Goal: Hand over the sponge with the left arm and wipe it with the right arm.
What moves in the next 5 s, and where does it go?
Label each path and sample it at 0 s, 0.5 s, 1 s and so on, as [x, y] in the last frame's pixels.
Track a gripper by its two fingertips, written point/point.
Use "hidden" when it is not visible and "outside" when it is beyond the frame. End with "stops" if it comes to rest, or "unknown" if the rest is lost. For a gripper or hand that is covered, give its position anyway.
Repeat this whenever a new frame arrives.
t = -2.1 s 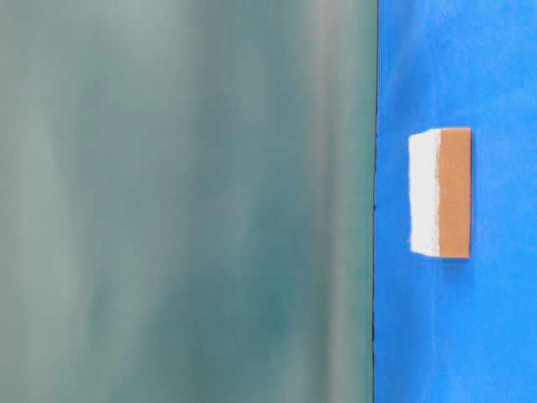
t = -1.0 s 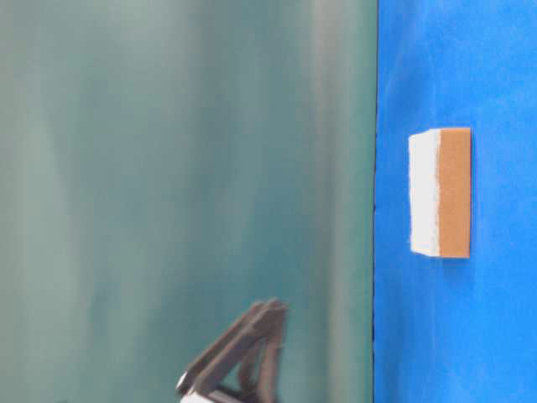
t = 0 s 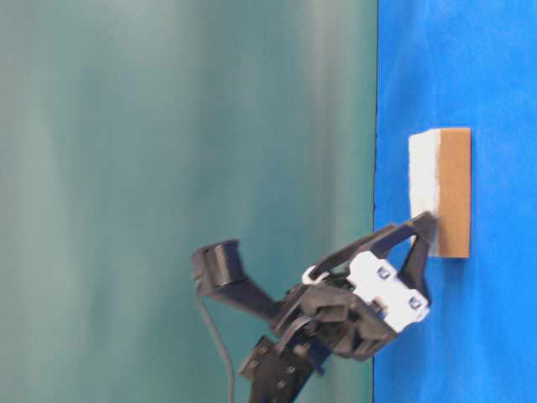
orange and white sponge: [440, 192] [439, 192] [397, 195] [364, 196] [360, 192] [359, 188] [360, 188] [367, 192] [369, 194] [364, 193] [344, 159]
left gripper: [434, 217]/[398, 227] [470, 215]/[440, 223] [418, 223]/[409, 225] [388, 232]/[379, 233] [387, 232]/[377, 233] [387, 228]/[377, 230] [387, 228]/[377, 230] [390, 231]/[380, 233] [389, 230]/[379, 232] [385, 225]/[374, 228] [313, 292]/[298, 287]
right gripper: outside outside outside outside outside [193, 46]/[207, 66] [249, 109]/[253, 121] [345, 165]/[331, 166] [381, 175]/[364, 173] [370, 173]/[361, 172] [353, 138]/[346, 138]

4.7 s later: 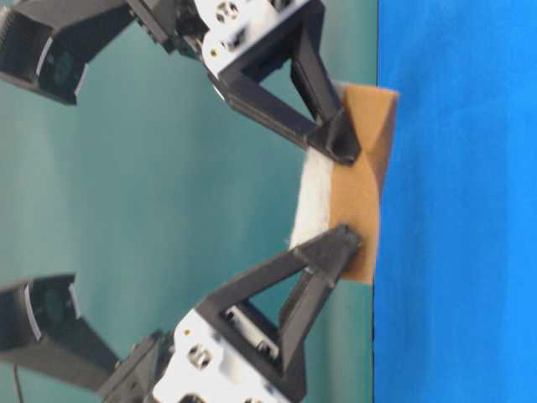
orange and white sponge: [346, 181] [343, 145] [450, 168] [534, 187] [523, 189] [529, 192] [535, 195] [499, 188] [463, 181] [478, 188] [493, 194]
left gripper: [358, 233]/[336, 237] [282, 333]/[272, 322] [274, 343]/[263, 333] [268, 352]/[256, 342] [268, 352]/[256, 342] [269, 352]/[257, 342] [270, 352]/[258, 342] [273, 351]/[261, 341] [276, 350]/[264, 340] stops
right gripper: [354, 160]/[347, 159] [352, 124]/[345, 124] [454, 140]/[451, 141] [535, 157]/[535, 157] [535, 170]/[527, 169] [535, 170]/[531, 169] [535, 170]/[535, 169] [502, 168]/[498, 167] [470, 167]/[462, 166] [485, 173]/[477, 172] [500, 178]/[491, 177]

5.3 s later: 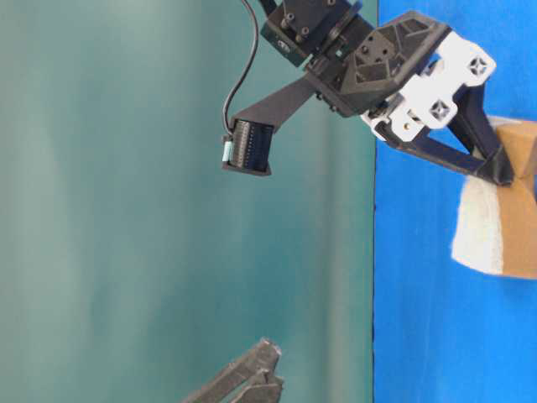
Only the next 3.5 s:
left gripper: [278, 350]/[266, 340] [278, 350]/[266, 340] [278, 350]/[266, 340] [278, 351]/[267, 340] [269, 356]/[257, 346] [253, 364]/[241, 353] outside outside
right gripper: [509, 181]/[500, 180] [477, 172]/[463, 169] [446, 162]/[426, 159] [386, 148]/[366, 148] [316, 126]/[301, 133] [305, 111]/[291, 122] outside outside

